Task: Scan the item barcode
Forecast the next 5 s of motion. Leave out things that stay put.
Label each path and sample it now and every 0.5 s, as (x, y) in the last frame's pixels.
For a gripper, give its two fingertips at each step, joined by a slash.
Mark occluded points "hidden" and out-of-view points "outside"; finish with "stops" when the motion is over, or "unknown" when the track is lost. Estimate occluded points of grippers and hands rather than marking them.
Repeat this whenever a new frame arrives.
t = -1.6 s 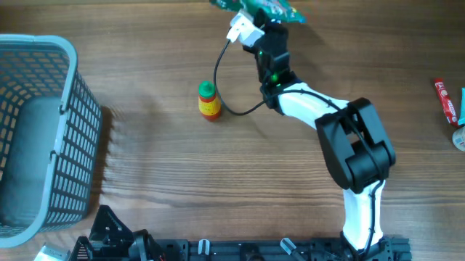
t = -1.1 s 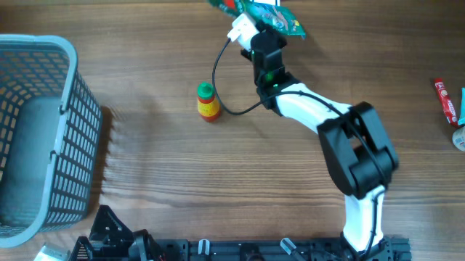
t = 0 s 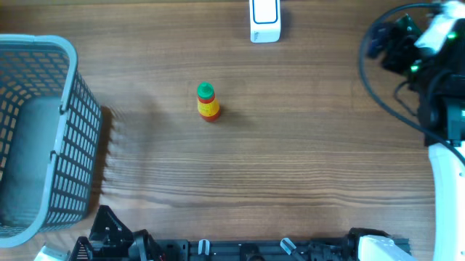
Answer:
red sauce bottle with yellow label and green cap: (209, 103) (209, 103) (209, 103) (210, 102) (214, 101) (218, 99) (226, 111) (236, 129) (248, 142) (263, 142) (269, 144)
robot's right gripper: (371, 27)/(409, 42) (300, 99)/(314, 133) (265, 88)/(269, 122) (219, 83)/(221, 117) (203, 83)/(205, 113) (196, 87)/(198, 100) (230, 158)/(244, 165) (231, 113)/(262, 113) (223, 128)/(239, 125) (263, 121)/(283, 131) (285, 111)/(321, 130)

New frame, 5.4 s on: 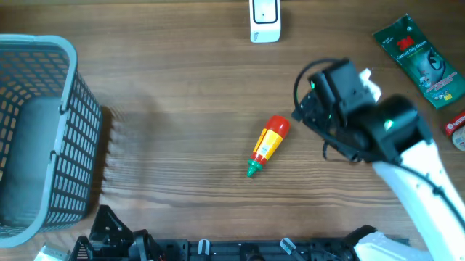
red sauce bottle with yellow label and green cap: (269, 144) (264, 142) (265, 140) (281, 139) (282, 138) (281, 142) (275, 157) (277, 124) (280, 39) (281, 6) (293, 9)
robot's right gripper: (304, 109)/(339, 135) (271, 132)/(287, 144) (260, 127)/(280, 135) (280, 124)/(301, 127) (273, 123)/(293, 127) (270, 121)/(284, 123) (259, 133)/(270, 131) (258, 115)/(272, 113) (274, 10)/(297, 6) outside outside

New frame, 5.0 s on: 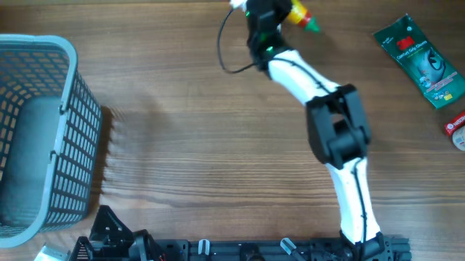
red sauce bottle with yellow label and green cap: (293, 9) (437, 94) (441, 104) stops
robot's left gripper: (83, 236)/(105, 206) (83, 236)/(105, 205) (83, 236)/(105, 206) (83, 236)/(105, 205) (83, 236)/(105, 205) (83, 236)/(105, 206) (83, 236)/(105, 206) (83, 236)/(105, 206) (103, 159)/(138, 150) (134, 137)/(171, 139) (132, 138)/(169, 139)
robot's right gripper: outside (446, 75)/outside outside (424, 90)/outside (403, 149)/(457, 165) (333, 138)/(382, 116) (329, 136)/(369, 130) stops

